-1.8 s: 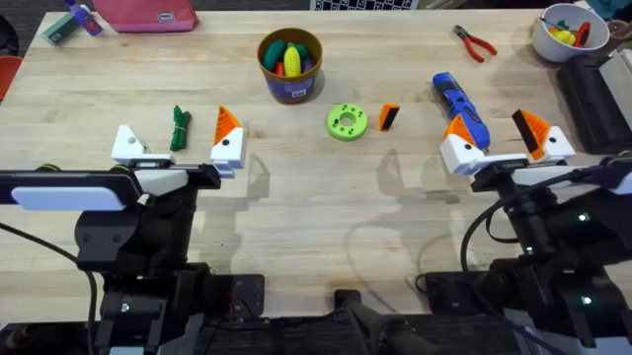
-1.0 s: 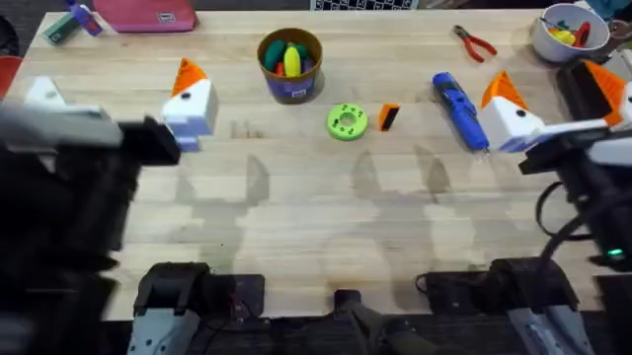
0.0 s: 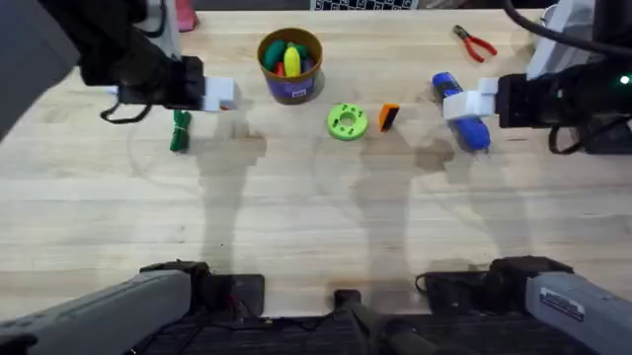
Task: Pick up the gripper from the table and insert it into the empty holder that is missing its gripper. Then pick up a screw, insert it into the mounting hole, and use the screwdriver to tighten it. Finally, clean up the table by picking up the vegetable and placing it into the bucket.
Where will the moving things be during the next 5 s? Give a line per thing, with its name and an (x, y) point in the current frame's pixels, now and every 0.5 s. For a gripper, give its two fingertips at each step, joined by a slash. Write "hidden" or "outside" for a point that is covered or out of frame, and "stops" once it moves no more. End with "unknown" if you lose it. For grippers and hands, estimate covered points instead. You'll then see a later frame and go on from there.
left gripper: (117, 91)/(226, 108) (132, 103)/(218, 121) (148, 114)/(209, 133) (161, 113)/(192, 127) (162, 110)/(181, 122) (117, 65)/(161, 79) (91, 57)/(205, 69) (107, 49)/(242, 64) (117, 35)/(253, 43) (130, 28)/(260, 36) (167, 67)/(279, 98)

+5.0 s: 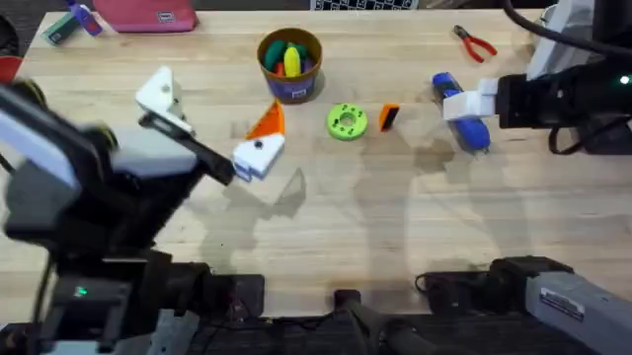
left gripper: (167, 67)/(279, 98) (210, 95)/(306, 153) (250, 126)/(323, 209) (274, 153)/(327, 243) (268, 150)/(324, 228) (254, 137)/(321, 203) stops
right gripper: (447, 112)/(523, 108) (447, 112)/(523, 108) (447, 112)/(523, 108) (447, 112)/(523, 108) (447, 112)/(523, 108) (447, 112)/(523, 108) (447, 112)/(523, 108) (447, 112)/(523, 108) (447, 112)/(523, 108) (430, 108)/(500, 107) (398, 103)/(458, 104)

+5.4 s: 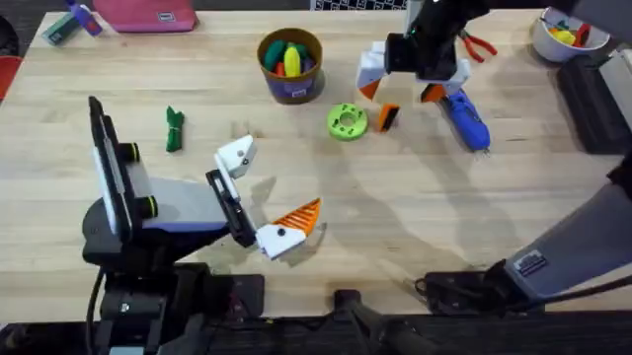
orange gripper finger with black pad: (389, 116) (389, 116) (389, 116) (388, 116) (388, 108) (383, 73) (357, 86) (328, 112) (304, 134) (288, 151) (279, 161)
right gripper: (370, 100)/(422, 102) (367, 106)/(414, 107) (374, 114)/(412, 116) (381, 118)/(398, 119) (382, 111)/(393, 112) (370, 74)/(379, 82) (347, 85)/(354, 95) (322, 110)/(328, 120) (303, 131)/(308, 142) (292, 147)/(296, 158) (283, 156)/(289, 167)

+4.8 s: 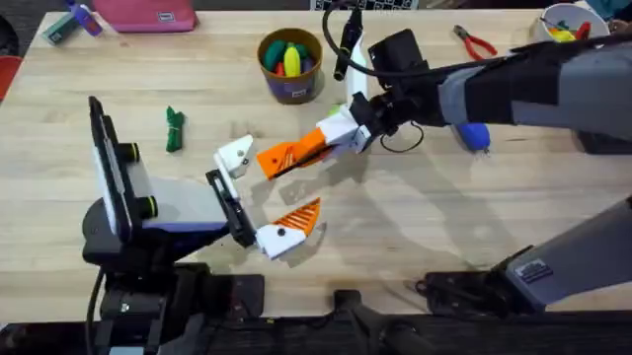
orange gripper finger with black pad: (281, 159) (276, 160) (269, 155) (264, 150) (258, 149) (255, 149) (252, 149) (250, 149) (250, 149) (252, 151) (255, 152)
left gripper: (251, 136)/(320, 198) (250, 136)/(320, 197) (249, 135)/(319, 195) (246, 132)/(317, 191) (245, 131)/(316, 190) (244, 131)/(315, 189) (242, 130)/(315, 187) (241, 130)/(314, 185) (241, 130)/(314, 185) (244, 131)/(315, 188) (247, 133)/(317, 192)
right gripper: (285, 154)/(291, 165) (279, 155)/(285, 165) (272, 149)/(278, 160) (266, 143)/(272, 154) (258, 139)/(265, 151) (253, 139)/(261, 151) (249, 139)/(257, 152) (245, 139)/(253, 152) (245, 139)/(253, 152) (243, 135)/(259, 151) (235, 135)/(267, 151)

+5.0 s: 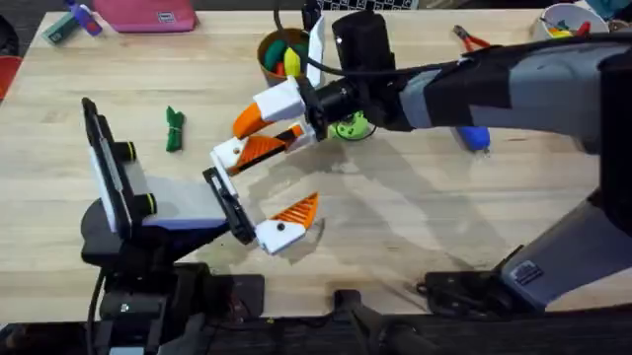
small black screw: hidden (338, 117) (338, 117) (338, 117) (338, 117) (338, 117) (338, 117) (338, 118) (338, 114) (334, 90) (332, 46)
right gripper: (235, 135)/(267, 151) (274, 112)/(311, 124) (317, 101)/(362, 97) (336, 111)/(375, 96) (332, 127)/(356, 115) (328, 127)/(349, 114) (330, 126)/(346, 117) (335, 123)/(342, 119) (335, 118)/(342, 114) (331, 89)/(338, 86) (329, 44)/(336, 42)

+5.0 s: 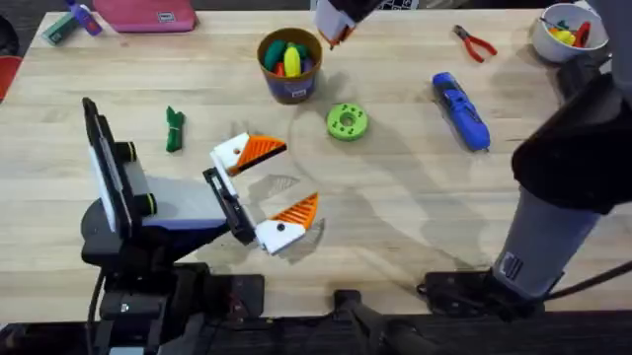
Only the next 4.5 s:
right gripper: (329, 44)/(336, 42) (275, 83)/(281, 82) (254, 106)/(261, 106) (250, 134)/(257, 133) (244, 145)/(251, 144) (237, 151)/(244, 150) (239, 148)/(245, 147) (235, 151)/(242, 150) stops

